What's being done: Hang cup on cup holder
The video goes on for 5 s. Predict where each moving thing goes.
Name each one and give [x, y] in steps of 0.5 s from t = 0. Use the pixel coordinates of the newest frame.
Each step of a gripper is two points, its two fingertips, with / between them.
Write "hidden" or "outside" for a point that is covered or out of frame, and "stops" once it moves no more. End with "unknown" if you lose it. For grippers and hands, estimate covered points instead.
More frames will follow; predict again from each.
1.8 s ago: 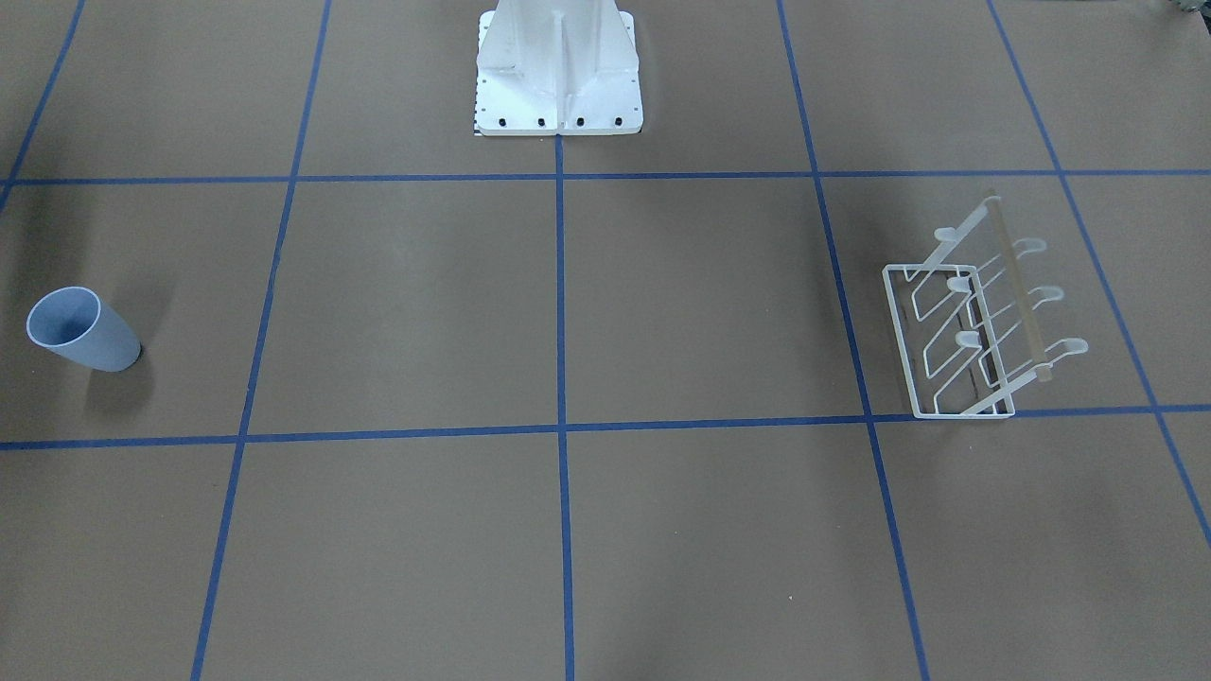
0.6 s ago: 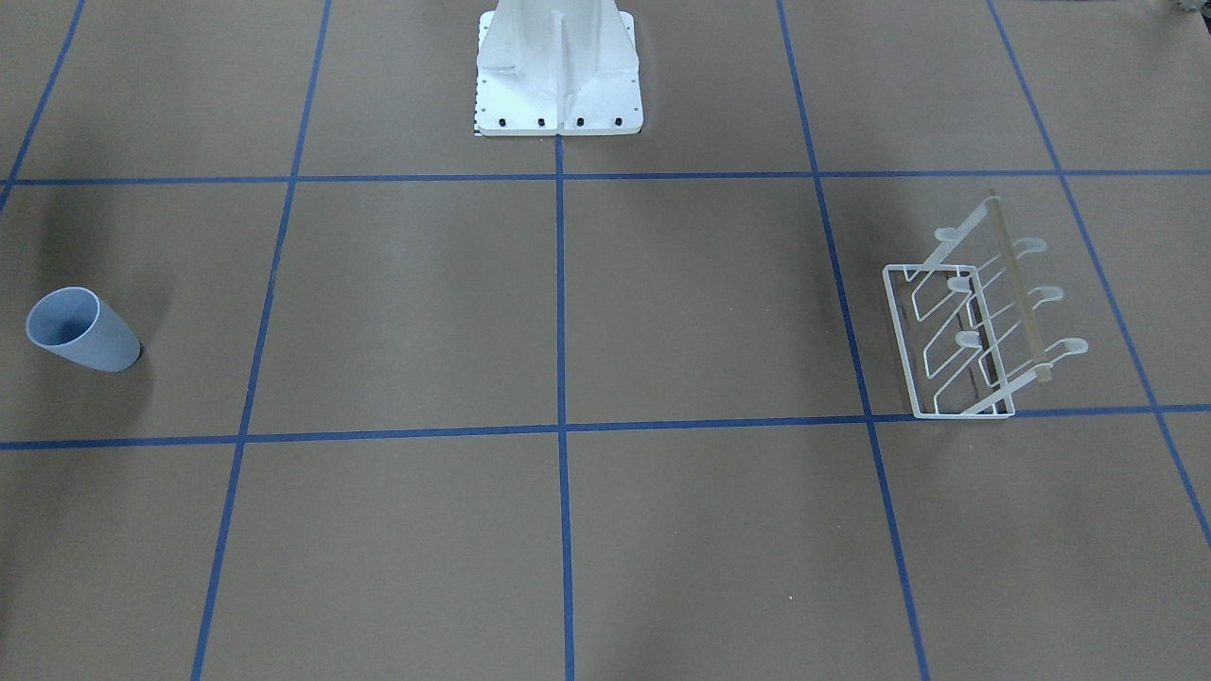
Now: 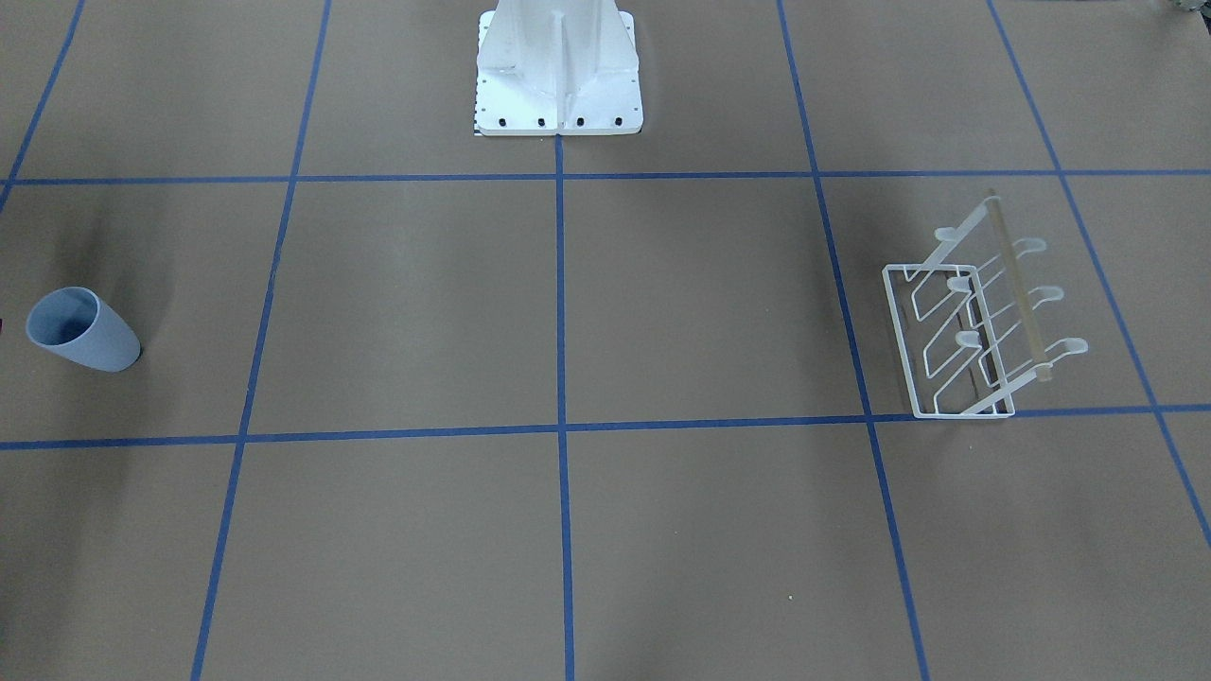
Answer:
light blue cup: [85, 329] [85, 329] [85, 329] [95, 321] [119, 309] [177, 309] [201, 244] [227, 176] [271, 70] [332, 19] [395, 0]
robot's left gripper: outside outside outside outside outside outside [1201, 384]/[1140, 363] [994, 317]/[973, 266] [796, 205]/[808, 133] [616, 100]/[622, 21] [522, 43]/outside
robot's right gripper: outside [44, 324]/outside [68, 324]/outside [54, 336]/[39, 340] [77, 310]/[74, 311] [134, 313]/[131, 315] [181, 295]/[179, 297] [200, 196]/[199, 199] [252, 91]/[253, 96] [310, 29]/[311, 34] [382, 3]/[383, 7]

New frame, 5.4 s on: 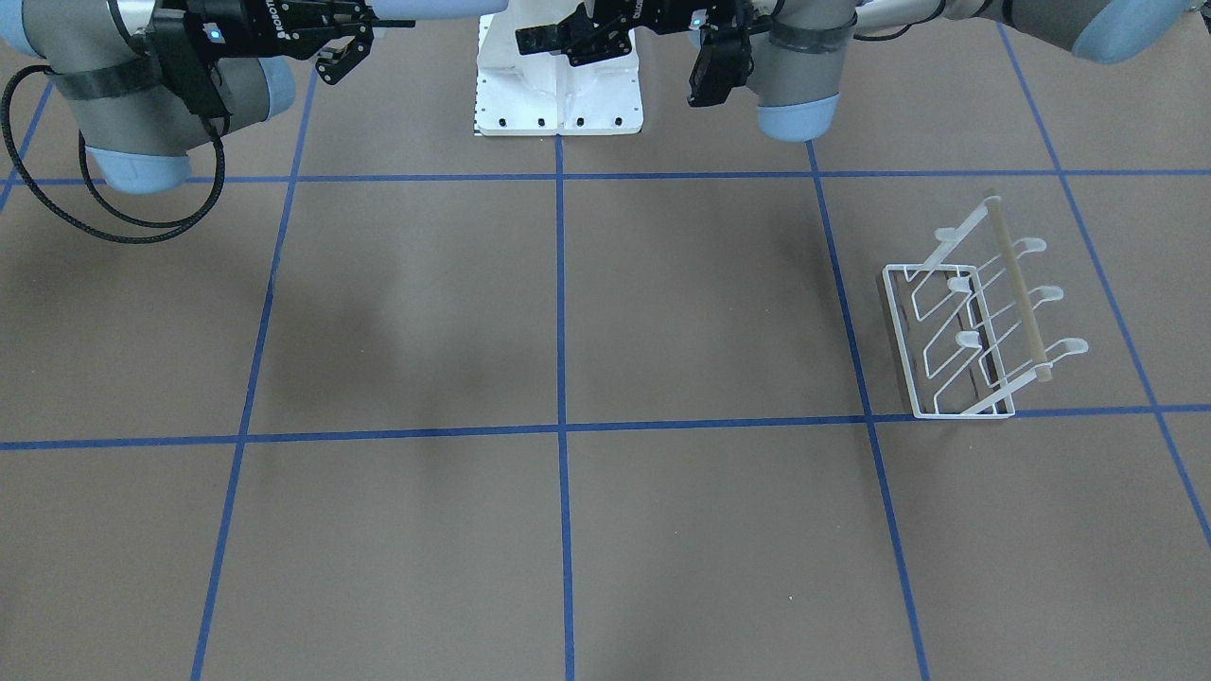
light blue cup: [435, 0] [440, 1] [445, 2] [446, 3] [446, 4] [457, 1] [494, 34] [546, 92] [665, 236] [794, 272] [922, 309]
robot's left gripper: [487, 21]/outside [475, 19]/outside [467, 13]/outside outside outside outside outside [578, 97]/[560, 32] [735, 253]/[696, 212] [974, 334]/[916, 316] [1071, 331]/[1006, 322]
robot's right gripper: [418, 10]/[418, 14] [428, 17]/[428, 22] [428, 19]/[429, 24] [428, 23]/[429, 28] [428, 22]/[429, 28] outside/[425, 56] [355, 26]/[371, 117] [252, 210]/[229, 288] [95, 392]/[8, 445] outside outside

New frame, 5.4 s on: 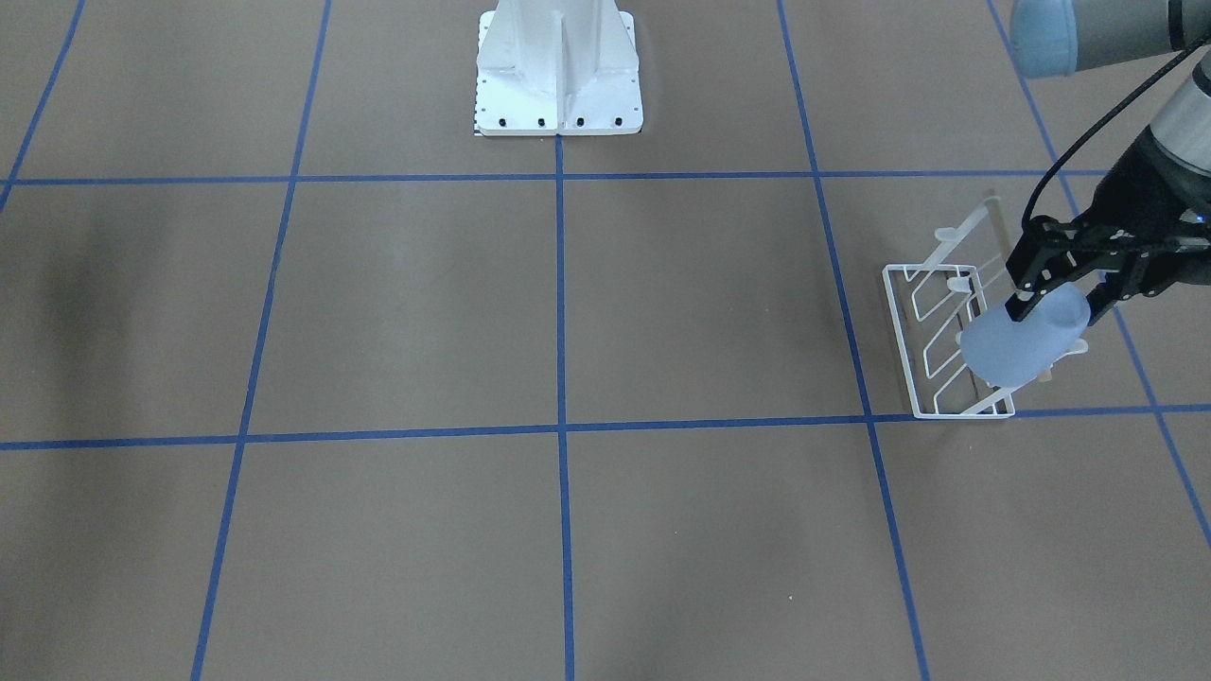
light blue cup: [1022, 337] [1006, 341] [991, 345] [984, 352] [973, 356] [956, 356] [938, 356] stops
robot's left gripper: [1078, 322]/[1013, 317] [1057, 331]/[994, 327] [1036, 333]/[975, 330] [1026, 341]/[966, 337] [1021, 348]/[962, 345] [1042, 320]/[959, 312] [1202, 302]/[1115, 295] outside outside outside outside

